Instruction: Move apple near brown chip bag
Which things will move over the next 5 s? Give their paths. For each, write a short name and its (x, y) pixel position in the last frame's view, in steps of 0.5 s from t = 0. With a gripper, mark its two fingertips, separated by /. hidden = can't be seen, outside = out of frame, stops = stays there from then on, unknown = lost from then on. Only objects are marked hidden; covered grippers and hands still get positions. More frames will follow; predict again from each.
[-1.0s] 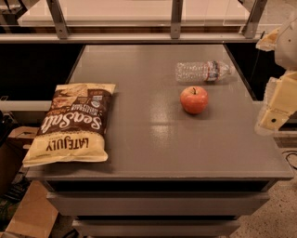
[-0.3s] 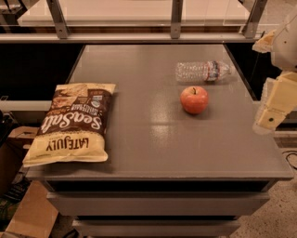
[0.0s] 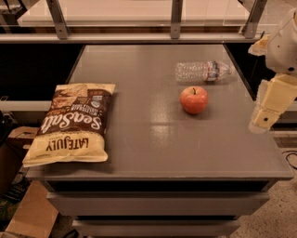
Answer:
red apple: (194, 100) (194, 100) (194, 100) (194, 100) (194, 100) (194, 100) (193, 100) (192, 99) (191, 98) (184, 98) (167, 99)
robot gripper: (255, 130)/(249, 51) (248, 131)/(242, 60) (239, 131)/(232, 68) (228, 128)/(220, 69) (215, 128)/(207, 71) (200, 126)/(192, 77) (190, 118)/(183, 85) (184, 112)/(179, 89) (183, 111)/(178, 88) (177, 111)/(171, 88) (161, 112)/(153, 90)

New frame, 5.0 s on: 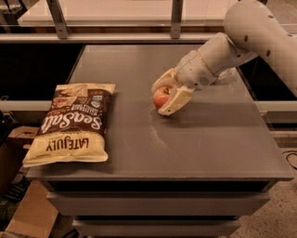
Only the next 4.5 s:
red apple: (167, 99) (144, 104) (130, 107) (120, 109) (110, 112) (111, 110) (113, 109) (114, 110) stops
robot gripper: (161, 112)/(153, 90) (140, 117)/(129, 94) (127, 121)/(115, 97) (117, 124)/(104, 101) (108, 127)/(93, 104) (110, 125)/(95, 102) (111, 125)/(96, 101) (117, 128)/(97, 96) (131, 137)/(95, 81) (129, 133)/(92, 79)

